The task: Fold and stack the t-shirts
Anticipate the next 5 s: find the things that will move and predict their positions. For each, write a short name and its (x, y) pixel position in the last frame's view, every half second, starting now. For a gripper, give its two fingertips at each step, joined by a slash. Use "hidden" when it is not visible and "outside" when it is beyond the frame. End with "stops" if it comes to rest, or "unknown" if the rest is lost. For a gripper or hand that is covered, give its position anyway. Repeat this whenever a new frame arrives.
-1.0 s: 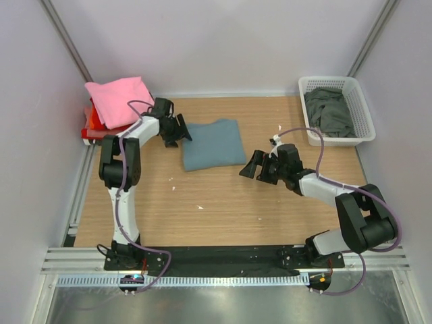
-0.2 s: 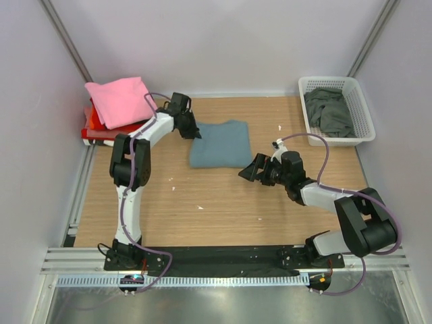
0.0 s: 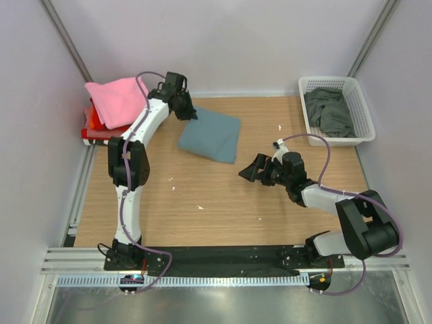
folded blue-grey t-shirt: (211, 134) (182, 118) (154, 100) (131, 92) (124, 97) (122, 103) stops
robot's left gripper: (196, 118)/(196, 118) (176, 98)/(177, 98) (147, 79)/(147, 79) (111, 75)/(111, 75) (99, 84)/(100, 84) (95, 106)/(95, 105) (90, 112)/(99, 105) (82, 112)/(95, 101) (74, 113)/(89, 99) (120, 130)/(139, 121) (140, 183)/(159, 178)

